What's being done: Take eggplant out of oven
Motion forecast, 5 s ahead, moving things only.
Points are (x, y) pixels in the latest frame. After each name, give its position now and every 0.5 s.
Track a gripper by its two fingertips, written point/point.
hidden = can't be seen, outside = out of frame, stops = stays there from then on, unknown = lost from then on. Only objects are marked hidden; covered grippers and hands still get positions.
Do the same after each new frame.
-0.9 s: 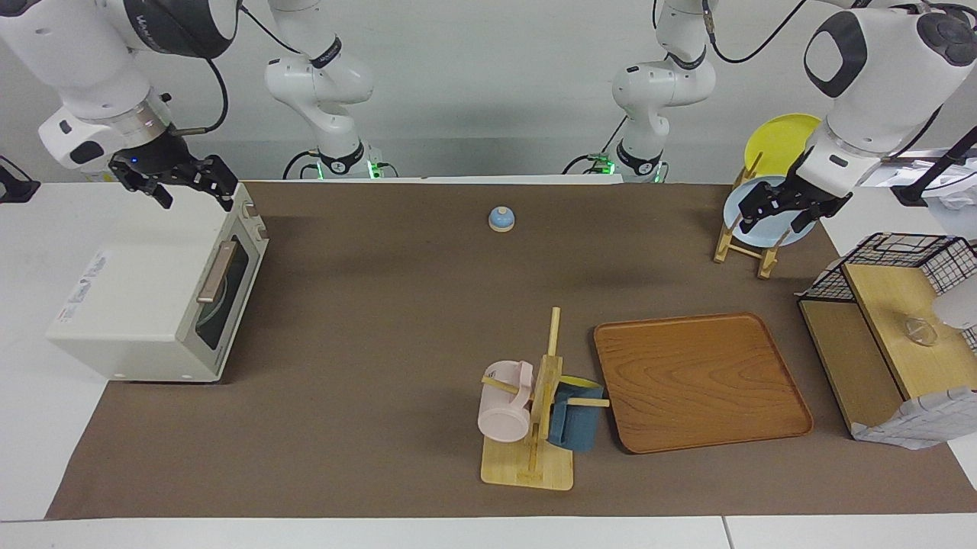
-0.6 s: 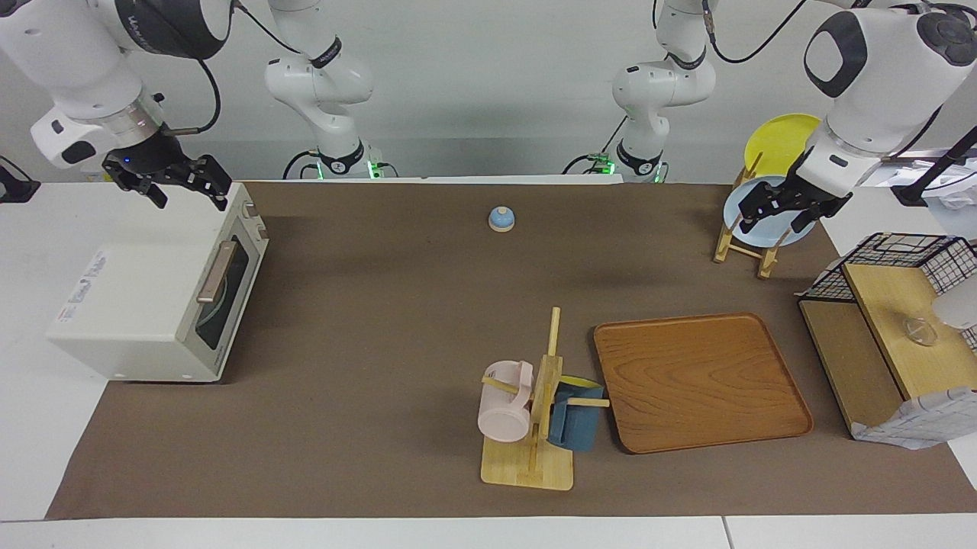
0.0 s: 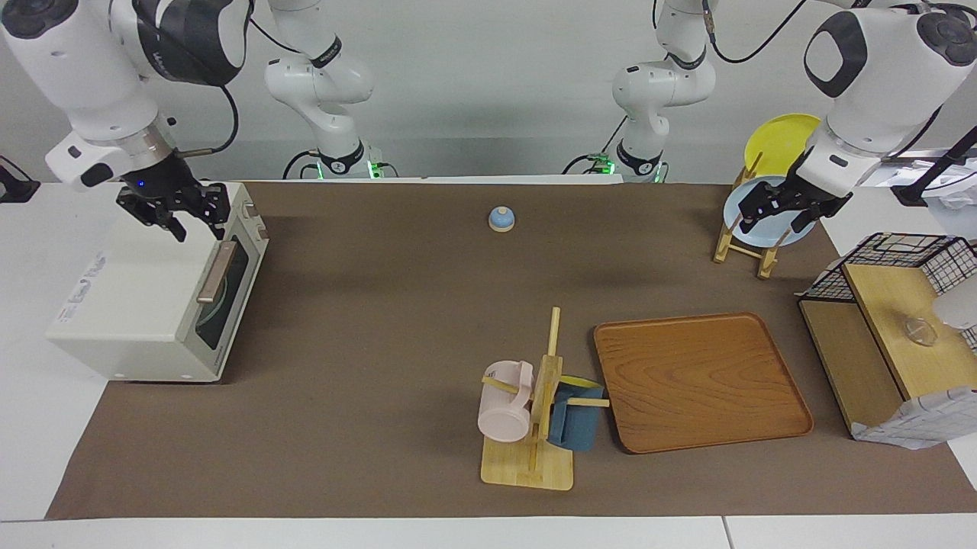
toaster oven door: (226, 290) (226, 290) (233, 292) (270, 307) (275, 314) stops
pale green plate: hidden hidden hidden (215, 303) (215, 304) (223, 307) (223, 307) (302, 296) (439, 291) (504, 304) (508, 320)
dark purple eggplant: hidden hidden hidden hidden (224, 302) (226, 308) (226, 308) (299, 298) (431, 291) (496, 303) (514, 316)
robot's left gripper: (747, 229)/(796, 226) (747, 229)/(796, 226) (747, 229)/(796, 226) (747, 229)/(796, 226) (747, 229)/(796, 226) (747, 229)/(796, 226) (747, 229)/(796, 226) (747, 229)/(796, 226) (747, 229)/(796, 226) (744, 229)/(793, 227) (610, 265)/(653, 261)
robot's right gripper: (185, 239)/(220, 237) (211, 277)/(211, 277) (223, 281)/(223, 281) (304, 329)/(305, 329) (325, 337)/(341, 337) (264, 305)/(295, 309) (255, 301)/(277, 304) (320, 298)/(321, 298) (497, 291)/(498, 291) (553, 311)/(554, 312) (466, 310)/(494, 317)

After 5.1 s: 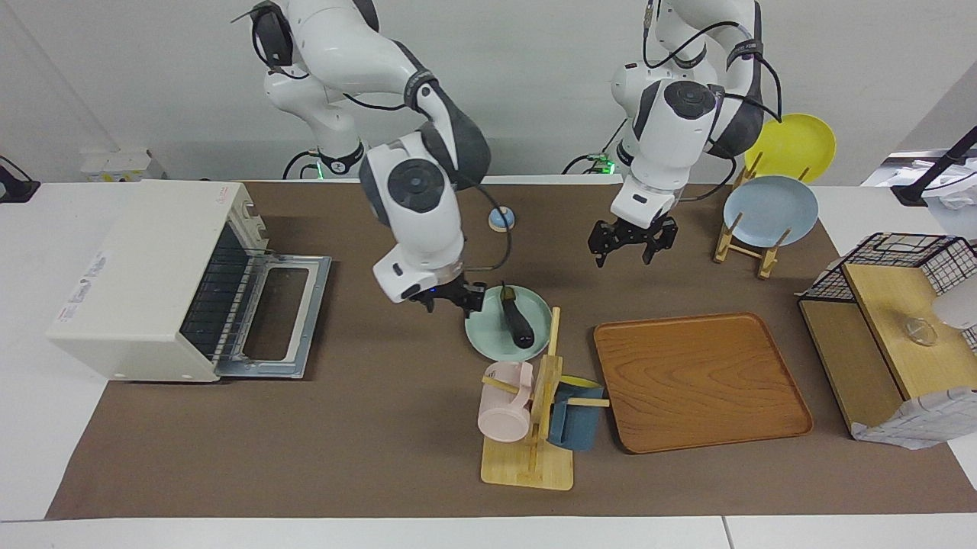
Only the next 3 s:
toaster oven door: (275, 314) (275, 314) (272, 312) (263, 306) (232, 292) stops
dark purple eggplant: (518, 319) (501, 325) (512, 330) (543, 341) (657, 373) (707, 374) (707, 374)
robot's left gripper: (602, 265)/(645, 261) (523, 285)/(563, 283) (495, 337)/(526, 332) (526, 354)/(541, 349) (689, 386)/(706, 382) (700, 361)/(736, 354) (772, 244)/(821, 238)
robot's right gripper: (433, 309)/(467, 315) (372, 322)/(374, 322) (328, 324)/(329, 324) (304, 316)/(304, 316) (201, 277)/(223, 278) (174, 198)/(232, 199) (177, 205)/(234, 206)

